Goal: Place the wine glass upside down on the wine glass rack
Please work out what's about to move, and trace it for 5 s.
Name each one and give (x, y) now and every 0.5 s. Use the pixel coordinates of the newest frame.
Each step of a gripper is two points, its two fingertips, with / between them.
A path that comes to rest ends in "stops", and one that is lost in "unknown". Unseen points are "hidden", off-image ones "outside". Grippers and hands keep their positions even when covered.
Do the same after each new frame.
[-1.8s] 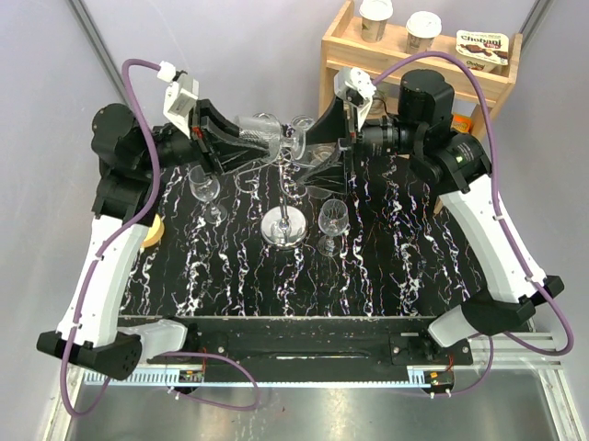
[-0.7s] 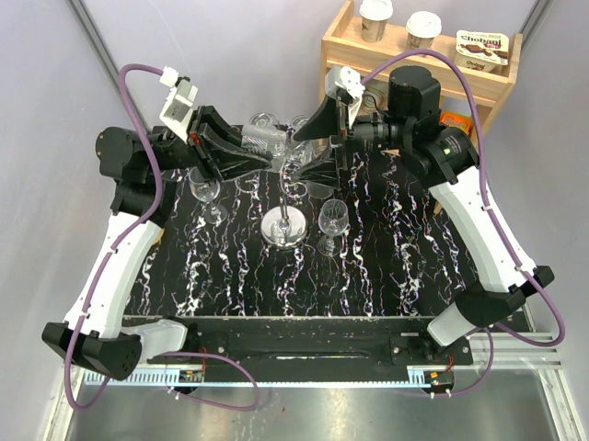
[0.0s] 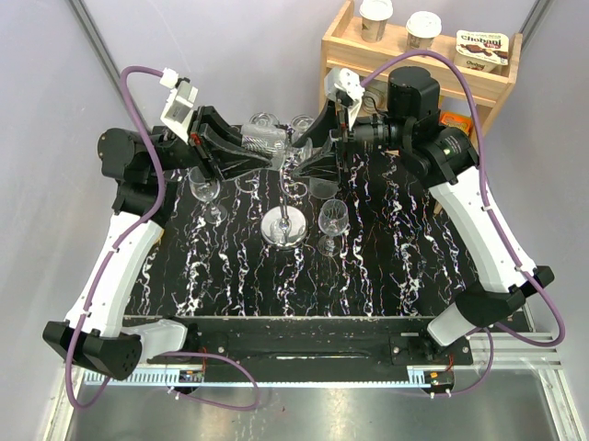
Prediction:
ribbed glass goblet: (271, 146) (278, 140) (281, 142) (285, 144) (284, 144) (282, 144) (283, 143) (285, 143) (287, 145) stops
robot's left gripper: (272, 154)/(272, 159) (279, 148)/(279, 152) (282, 152)/(282, 156) (273, 155)/(276, 164) (265, 151)/(272, 172) (261, 117)/(277, 161) (265, 128)/(273, 170) (271, 130)/(275, 169) stops
robot's right gripper: (293, 170)/(293, 146) (292, 159)/(297, 137) (293, 160)/(299, 141) (301, 153)/(308, 135) (302, 151)/(309, 134) (297, 156)/(304, 138) (296, 155)/(305, 136) (296, 156)/(305, 138) stops

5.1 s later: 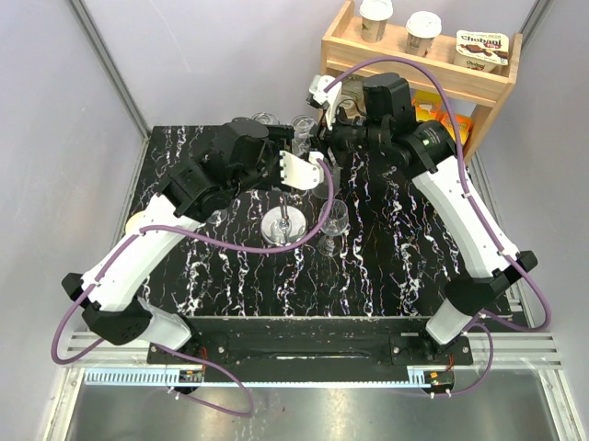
ribbed glass goblet: (290, 146) (290, 146) (286, 147) (274, 144) (223, 134) (219, 154) (210, 151) (220, 168) (224, 168) (227, 167) (232, 164)
robot's left gripper: (270, 130)/(272, 163) (270, 132)/(272, 162) (269, 136)/(273, 167) (258, 141)/(270, 170) (213, 135)/(236, 156) (216, 158)/(237, 175) (206, 152)/(228, 167) (221, 169)/(240, 185) (230, 165)/(247, 182) (233, 164)/(249, 181) (237, 165)/(252, 182)
robot's right gripper: (297, 161)/(306, 143) (298, 162)/(306, 144) (298, 163)/(308, 142) (309, 152)/(326, 113) (311, 157)/(330, 120) (309, 162)/(327, 126) (307, 170)/(325, 136) (307, 169)/(324, 135) stops

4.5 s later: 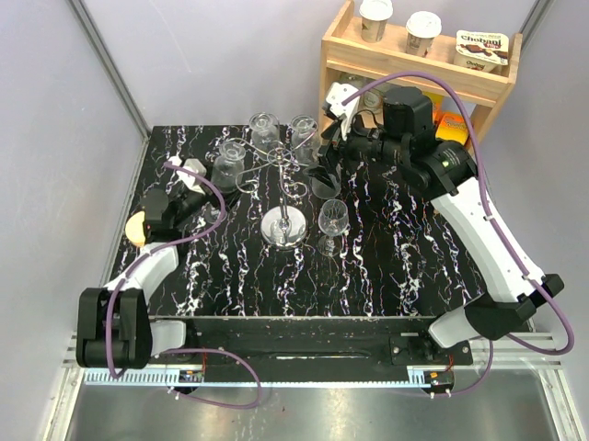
ribbed glass goblet: (227, 167) (232, 163) (238, 159) (243, 155) (232, 151) (228, 155) (227, 159) (230, 161) (234, 163) stops
robot's left gripper: (234, 164)/(249, 181) (238, 166)/(253, 183) (247, 162)/(262, 180) (247, 154)/(262, 171) (237, 150)/(253, 164) (233, 155)/(249, 168) (233, 159)/(248, 173) (236, 161)/(250, 176) (233, 158)/(253, 178) (201, 147)/(228, 169) (175, 159)/(198, 187)
robot's right gripper: (304, 170)/(321, 136) (304, 171)/(320, 137) (304, 172)/(320, 138) (304, 172)/(320, 139) (305, 175)/(320, 141) (305, 177)/(320, 143) (305, 178)/(320, 144) (305, 178)/(320, 144) (306, 180)/(321, 147) (316, 186)/(332, 152) (338, 205)/(355, 170)

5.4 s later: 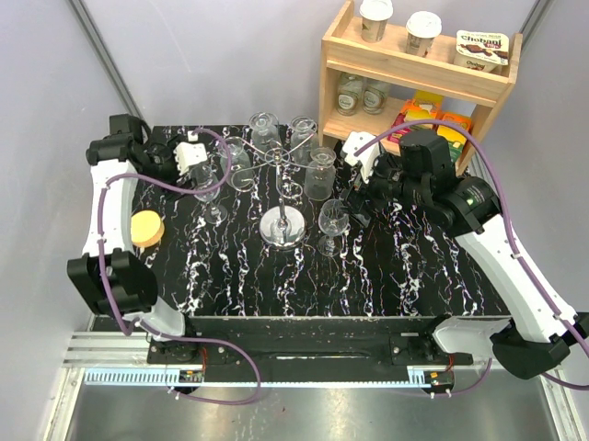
smooth long-stemmed wine glass: (207, 191) (207, 191) (207, 188) (201, 185) (170, 176) (164, 124) (182, 105) (199, 87) (209, 78) (234, 95) (240, 101)
robot's left gripper: (188, 166)/(195, 193) (198, 175)/(202, 201) (205, 189)/(206, 201) (198, 202)/(199, 204) (169, 191)/(170, 193) (171, 136)/(173, 138) (180, 130)/(181, 133) (186, 96)/(187, 98) (192, 83)/(192, 85) (218, 103)/(219, 105) (229, 114)/(230, 116)
robot's right gripper: (339, 206)/(357, 172) (340, 207)/(356, 173) (340, 207)/(358, 173) (341, 208)/(358, 174) (337, 199)/(354, 163) (301, 175)/(314, 145) (270, 137)/(277, 117) (254, 117)/(254, 103) (238, 126)/(248, 108) (239, 121)/(249, 104) (244, 118)/(255, 104)

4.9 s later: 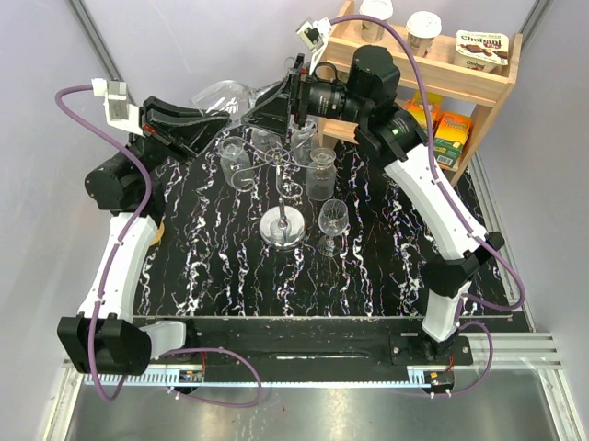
smooth long-stemmed wine glass: (239, 100) (246, 107) (238, 92) (226, 80) (214, 72) (217, 74) (223, 73) (227, 71) (229, 71) (238, 70) (251, 71)
robot's left gripper: (228, 113)/(229, 115) (236, 118)/(236, 120) (223, 97)/(223, 99) (210, 93)/(210, 95) (198, 89)/(198, 91) (207, 102)/(207, 105) (222, 110)/(223, 113) (227, 111)/(228, 113) (232, 112)/(234, 125) (237, 109)/(240, 135) (246, 114)/(250, 151)
robot's right gripper: (243, 117)/(254, 103) (253, 118)/(261, 110) (253, 80)/(262, 77) (238, 78)/(248, 75) (231, 84)/(246, 83) (227, 67)/(241, 67) (225, 58)/(234, 58) (229, 51)/(229, 51) (229, 51)/(229, 51) (237, 49)/(237, 49) (252, 49)/(252, 49)

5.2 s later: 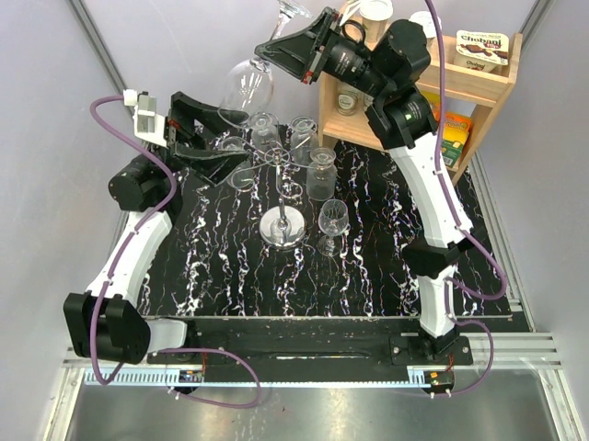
smooth long-stemmed wine glass: (256, 73) (277, 69) (306, 109) (339, 175) (339, 212) (328, 209) (317, 208) (308, 206) (300, 204) (295, 203) (292, 204)
robot's left gripper: (246, 113)/(250, 149) (244, 122)/(247, 158) (221, 104)/(230, 140) (209, 107)/(225, 140) (204, 117)/(225, 150) (204, 125)/(225, 158) (201, 126)/(223, 160) (201, 128)/(224, 161) (203, 131)/(225, 164) (205, 134)/(226, 167) (206, 136)/(226, 168)
robot's right gripper: (257, 49)/(257, 49) (280, 37)/(280, 37) (301, 86)/(301, 86) (338, 161)/(338, 161) (332, 199)/(332, 199) (319, 192)/(319, 192) (308, 199)/(308, 199) (302, 193)/(302, 193) (296, 194)/(296, 194) (291, 191)/(291, 191) (288, 196)/(288, 196)

